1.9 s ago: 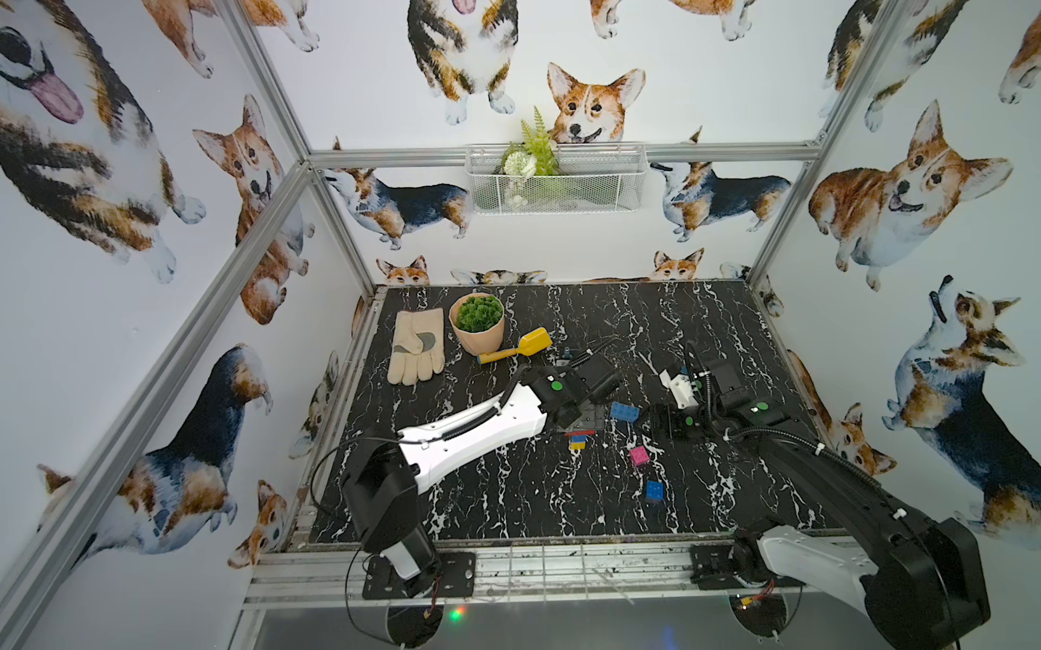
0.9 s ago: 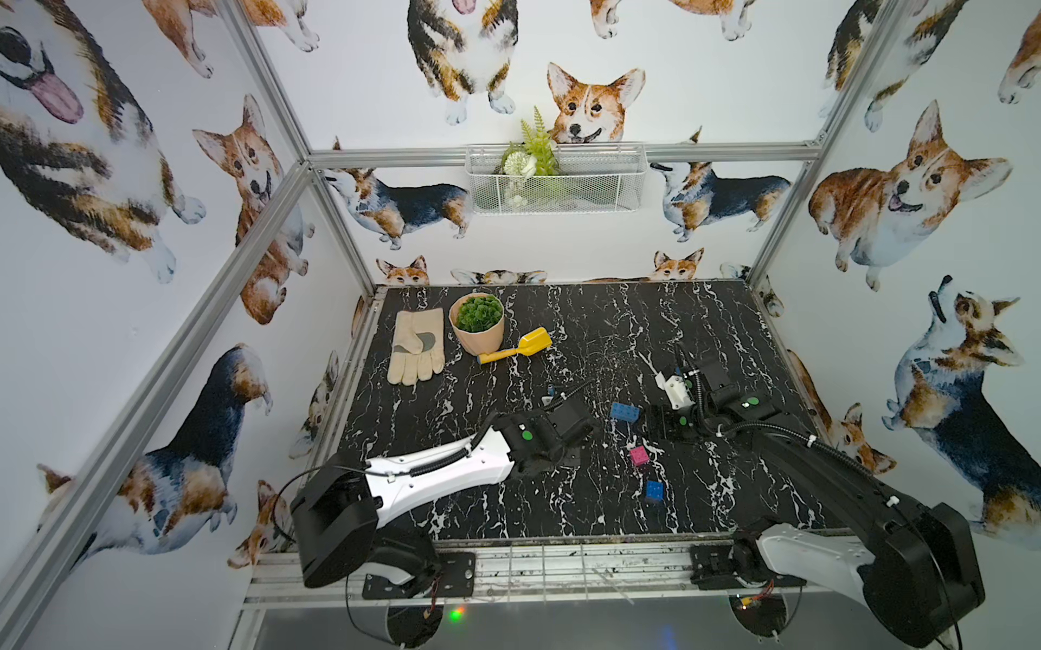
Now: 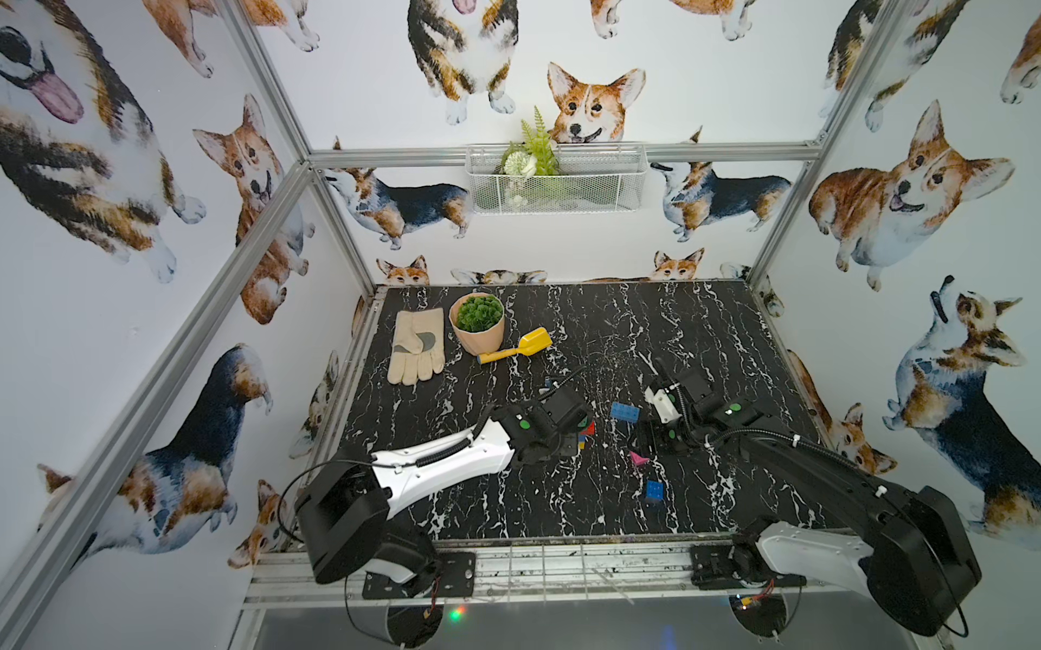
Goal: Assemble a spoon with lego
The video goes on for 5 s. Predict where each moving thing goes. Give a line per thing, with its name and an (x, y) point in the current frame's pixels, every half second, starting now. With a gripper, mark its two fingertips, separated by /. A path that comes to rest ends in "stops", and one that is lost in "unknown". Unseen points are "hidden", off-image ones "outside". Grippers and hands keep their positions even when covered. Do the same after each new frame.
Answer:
left gripper: (563, 447)/(579, 450) (561, 445)/(577, 448) (561, 442)/(577, 446) (561, 442)/(577, 445) (553, 450)/(570, 457) (546, 468)/(564, 475) (539, 483)/(557, 489) (535, 490)/(553, 495) (537, 485)/(555, 489) (540, 458)/(557, 463) (547, 436)/(561, 445)
right gripper: (631, 442)/(644, 457) (631, 450)/(646, 463) (633, 453)/(647, 465) (627, 442)/(643, 451) (628, 443)/(644, 451) (630, 449)/(646, 456) (631, 453)/(647, 459) (631, 453)/(647, 460) (628, 445)/(644, 451) (613, 435)/(628, 443) (596, 431)/(611, 439)

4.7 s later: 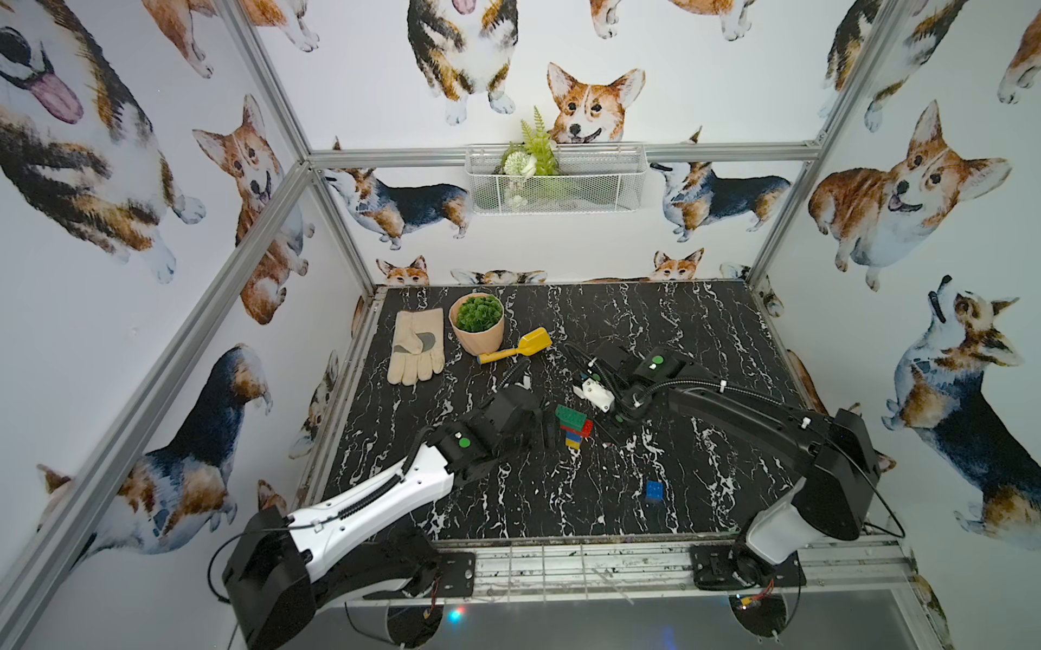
left gripper: (542, 444)/(558, 448) (550, 431)/(563, 442) (555, 427)/(566, 440) (558, 426)/(568, 440) (559, 426)/(568, 440) (559, 426)/(569, 440) (560, 426)/(569, 440) (558, 426)/(567, 440) (554, 426)/(564, 441) (549, 427)/(560, 442) (526, 435)/(539, 450)
right gripper: (605, 432)/(620, 440) (590, 431)/(605, 439) (587, 426)/(602, 434) (584, 421)/(599, 429) (582, 420)/(596, 428) (580, 419)/(594, 428) (577, 419)/(592, 427) (575, 419)/(590, 426) (574, 418)/(589, 424) (571, 418)/(587, 423) (578, 402)/(596, 409)

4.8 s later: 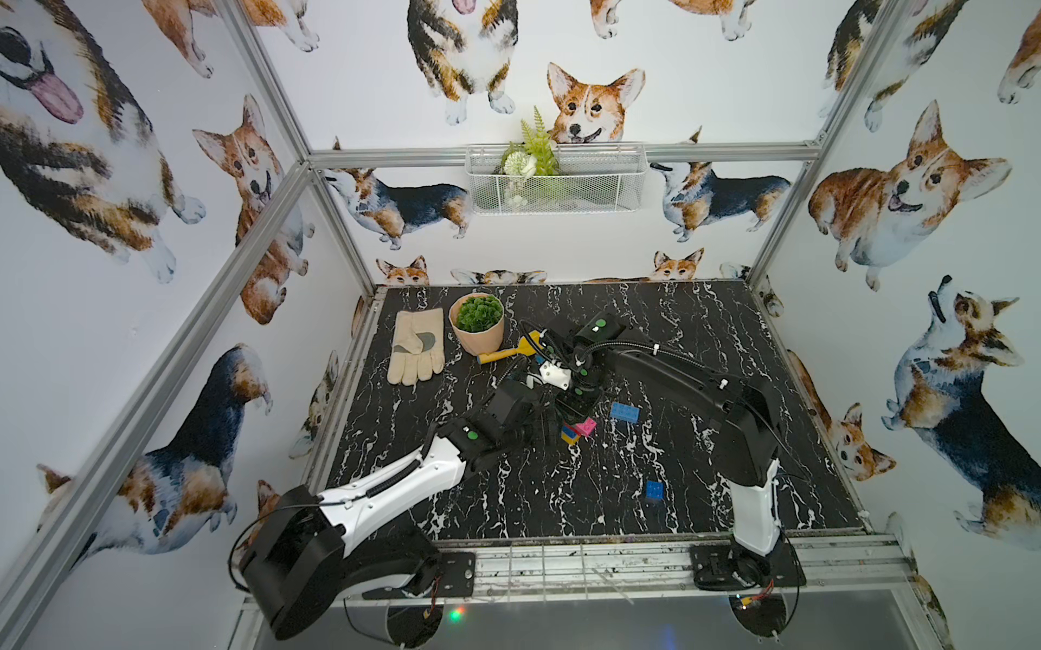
light blue long lego brick: (625, 413) (625, 413) (625, 413) (627, 411) (629, 410) (629, 411) (629, 407) (615, 406) (585, 407) (572, 413) (569, 416)
left gripper: (542, 431)/(555, 445) (504, 443)/(515, 456) (486, 462)/(497, 475) (486, 470)/(497, 483) stops
right gripper: (566, 414)/(584, 419) (596, 385)/(614, 394) (620, 403)/(641, 410) (618, 408)/(641, 407) (619, 409)/(639, 405) (620, 411)/(639, 406) (620, 407)/(639, 402) (607, 406)/(625, 400) (580, 407)/(595, 401) (567, 413)/(582, 407) (564, 416)/(579, 411)

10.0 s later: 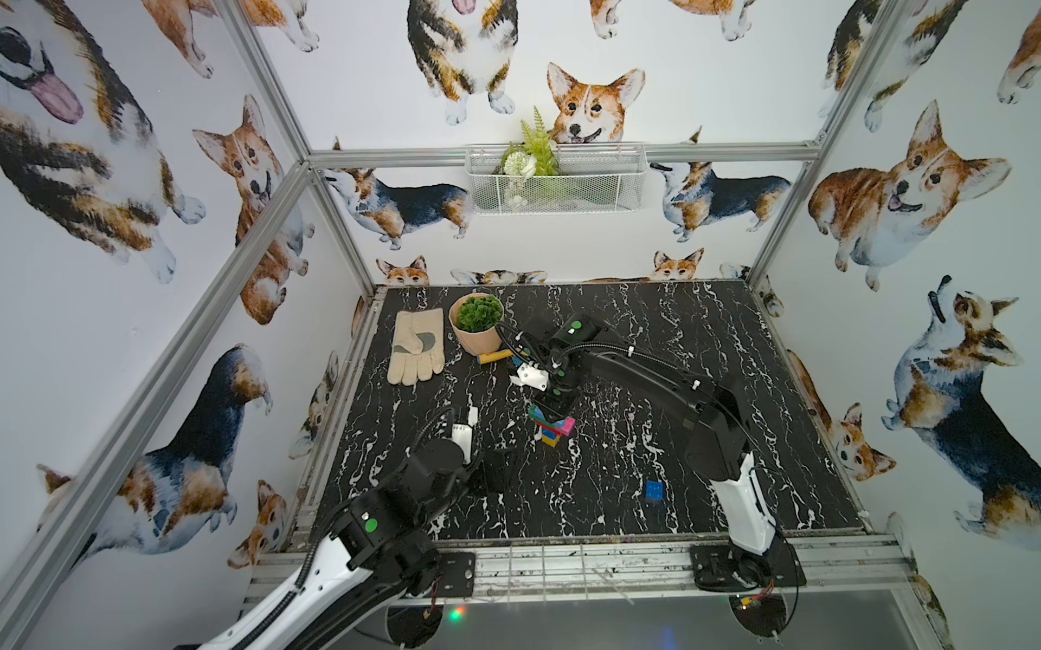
dark blue square lego brick: (654, 491) (654, 491) (654, 491) (654, 491) (654, 491) (654, 492) hidden (571, 388) (558, 398) (549, 404) (548, 406)
right gripper: (547, 413)/(561, 409) (543, 418)/(560, 414) (597, 393)/(614, 399) (640, 430)/(658, 436) (643, 469)/(662, 473) (645, 488)/(663, 490) (637, 451)/(654, 456) (588, 402)/(603, 410) (551, 392)/(566, 400) (542, 399)/(557, 407) (542, 401)/(556, 409)

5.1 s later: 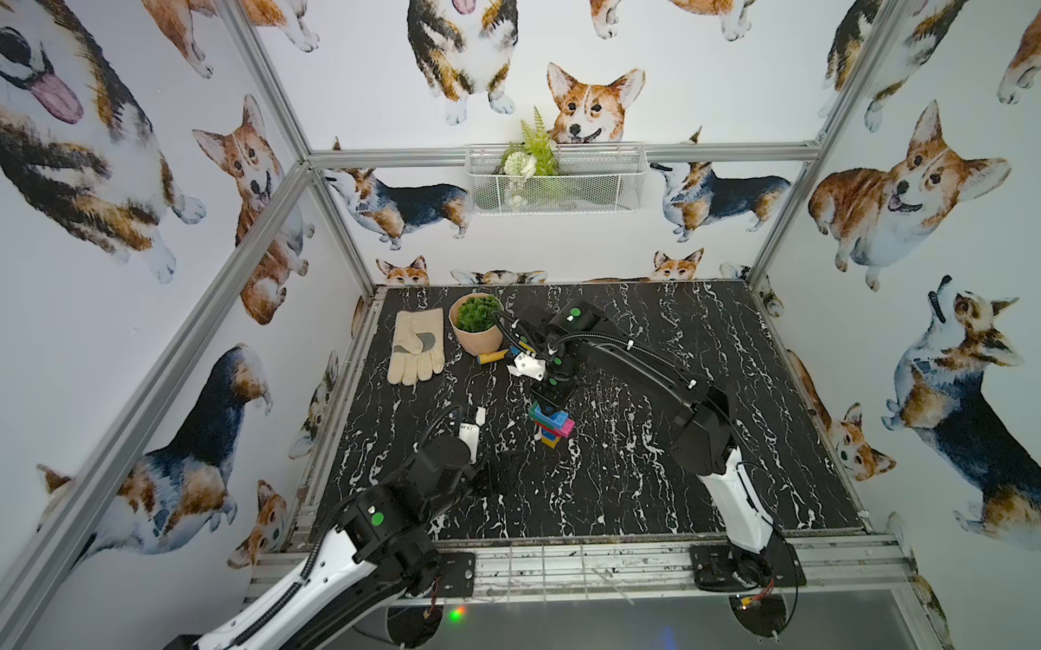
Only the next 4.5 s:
pink lego brick: (566, 426) (566, 426) (566, 426) (565, 427) (576, 425) (587, 423) stops
light blue long lego brick: (550, 413) (550, 413) (550, 413) (551, 416) (566, 410) (582, 404) stops
dark blue square lego brick: (548, 406) (548, 408) (548, 408) (551, 411) (569, 403) (586, 396) stops
left gripper: (490, 479)/(501, 492) (490, 479)/(501, 492) (495, 479)/(506, 492) (497, 478)/(508, 492) (508, 465)/(519, 480) (519, 452)/(529, 468) (542, 455)/(552, 471) (551, 442)/(562, 460) stops
right gripper: (542, 401)/(556, 409) (542, 403)/(556, 411) (542, 404)/(557, 412) (543, 407)/(559, 415) (563, 398)/(577, 407) (583, 388)/(595, 399) (594, 381)/(604, 394) (597, 379)/(610, 395) stops

